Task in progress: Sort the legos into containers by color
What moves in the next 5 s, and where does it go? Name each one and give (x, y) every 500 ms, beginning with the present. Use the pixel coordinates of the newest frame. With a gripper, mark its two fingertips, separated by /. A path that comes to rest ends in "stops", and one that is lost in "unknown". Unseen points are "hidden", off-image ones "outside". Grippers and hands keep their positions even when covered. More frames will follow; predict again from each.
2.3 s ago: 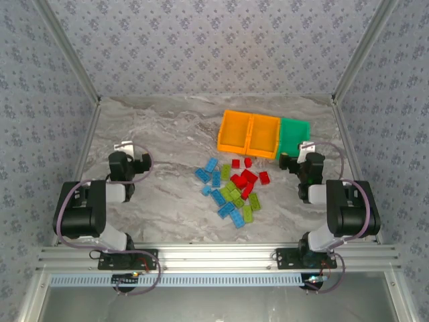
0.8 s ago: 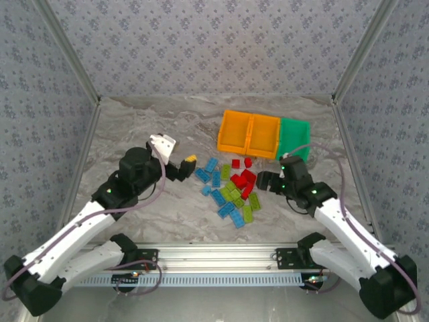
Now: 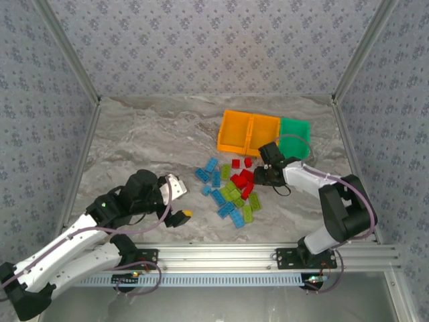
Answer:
lime green brick: (255, 201) (255, 201) (255, 201) (255, 201) (255, 201) hidden hidden hidden hidden (260, 139) (260, 139)
robot's left gripper: (179, 187)/(190, 211) (179, 185)/(190, 210) (175, 182)/(188, 206) (174, 180)/(187, 205) (174, 181)/(187, 205) (177, 182)/(189, 207) (176, 182)/(189, 206) (176, 182)/(188, 206) (174, 180)/(187, 204) (168, 172)/(187, 188) (192, 164)/(207, 168)
robot's right gripper: (258, 179)/(270, 180) (267, 169)/(275, 170) (290, 139)/(296, 141) (291, 135)/(302, 140) (262, 181)/(274, 182) (247, 200)/(261, 199) (252, 200)/(260, 199) (267, 144)/(275, 145) (259, 133)/(268, 135) (262, 121)/(277, 124) (239, 197)/(255, 191)

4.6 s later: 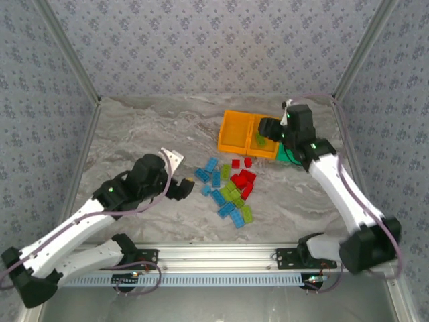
blue brick: (211, 164) hidden (211, 164) (210, 165) hidden hidden hidden hidden hidden (230, 134) (230, 134)
robot's left gripper: (170, 167)/(190, 180) (196, 162)/(210, 166) (206, 159)/(218, 162) (210, 160)/(216, 162) (233, 123)/(239, 125) (232, 123)/(241, 126) (225, 128)/(234, 131) (187, 162)/(201, 180) (185, 179)/(195, 206) stops
robot's right gripper: (262, 124)/(277, 127) (240, 203)/(257, 197) (245, 208)/(264, 204) (253, 203)/(271, 202) (254, 202)/(272, 201) (252, 206)/(271, 206) (253, 201)/(272, 202) (239, 187)/(259, 188) (230, 183)/(247, 180) (240, 173)/(249, 172) (293, 137)/(302, 140)

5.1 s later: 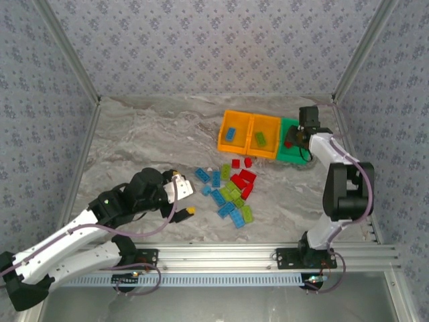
lime green brick: (225, 172) (225, 172) (225, 172) (225, 172) (225, 172) hidden (265, 147) (265, 147) (265, 148) hidden hidden
robot's left gripper: (183, 180)/(193, 207) (187, 163)/(208, 175) (214, 164)/(229, 168) (223, 167)/(230, 169) (232, 155)/(238, 156) (265, 129)/(271, 131) (262, 130)/(271, 134) (226, 134)/(236, 142) (183, 175)/(194, 194) (184, 177)/(196, 202) (184, 180)/(193, 207)
robot's right gripper: (291, 136)/(301, 140) (292, 127)/(308, 135) (257, 177)/(273, 179) (260, 196)/(277, 199) (267, 192)/(284, 196) (270, 191)/(286, 197) (273, 194)/(290, 200) (263, 189)/(281, 195) (237, 175)/(255, 177) (229, 158)/(244, 160) (232, 160)/(241, 161)

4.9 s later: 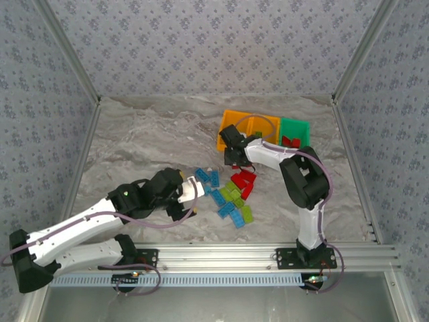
small red square brick: (236, 164) hidden hidden (294, 153) hidden hidden (294, 153) stops
blue brick: (202, 175) (202, 175) (202, 175) (202, 175) (202, 175) (202, 175) (202, 175) (201, 177) hidden hidden (239, 133)
robot's left gripper: (184, 180)/(193, 206) (183, 182)/(192, 209) (179, 175)/(191, 202) (177, 172)/(191, 197) (171, 162)/(193, 179) (172, 173)/(192, 168) (190, 175)/(206, 167) (197, 174)/(203, 172) (211, 141)/(216, 140) (235, 126)/(243, 127) (223, 126)/(236, 129)
robot's right gripper: (230, 159)/(240, 160) (235, 161)/(241, 161) (274, 135)/(281, 137) (293, 146)/(301, 149) (291, 132)/(302, 137) (242, 189)/(257, 187) (240, 201)/(263, 198) (241, 201)/(265, 198) (243, 195)/(267, 193) (244, 191)/(267, 190) (245, 188)/(270, 188)

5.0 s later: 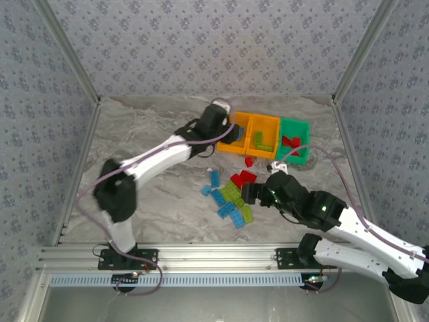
small red brick: (249, 162) hidden hidden hidden hidden hidden (297, 140) stops
robot's left gripper: (223, 126)/(235, 129) (183, 160)/(196, 176) (184, 178)/(194, 205) (185, 179)/(194, 205) (184, 178)/(194, 205) (183, 179)/(193, 206) (178, 171)/(195, 192) (195, 164)/(215, 166) (205, 178)/(216, 178) (221, 145)/(228, 146) (234, 116)/(243, 118)
robot's right gripper: (245, 188)/(270, 187) (243, 174)/(262, 174) (244, 164)/(257, 164) (246, 164)/(252, 164) (255, 160)/(260, 160) (293, 142)/(302, 145) (291, 136)/(303, 140) (249, 195)/(264, 194) (255, 211)/(271, 210) (257, 208)/(274, 208) (259, 200)/(276, 200)

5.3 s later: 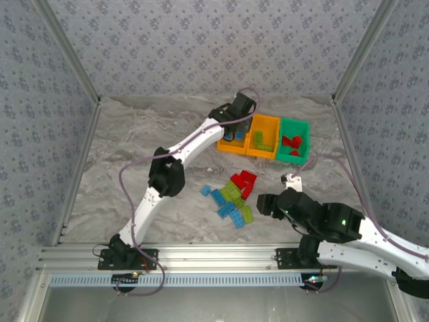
lime green brick: (247, 214) (247, 214) (247, 214) (248, 214) hidden hidden (269, 136) stops
robot's left gripper: (234, 119)/(246, 122) (207, 139)/(221, 146) (197, 178)/(203, 205) (200, 190)/(199, 219) (199, 188)/(198, 216) (192, 176)/(196, 204) (190, 175)/(194, 203) (192, 177)/(195, 204) (195, 182)/(197, 210) stops
robot's right gripper: (260, 198)/(278, 199) (248, 195)/(267, 197) (242, 211)/(258, 211) (242, 209)/(251, 210) (252, 184)/(259, 185) (263, 133)/(269, 134) (261, 125)/(275, 128) (247, 179)/(263, 182) (243, 191)/(255, 194) (253, 191)/(260, 193) (289, 142)/(296, 145)

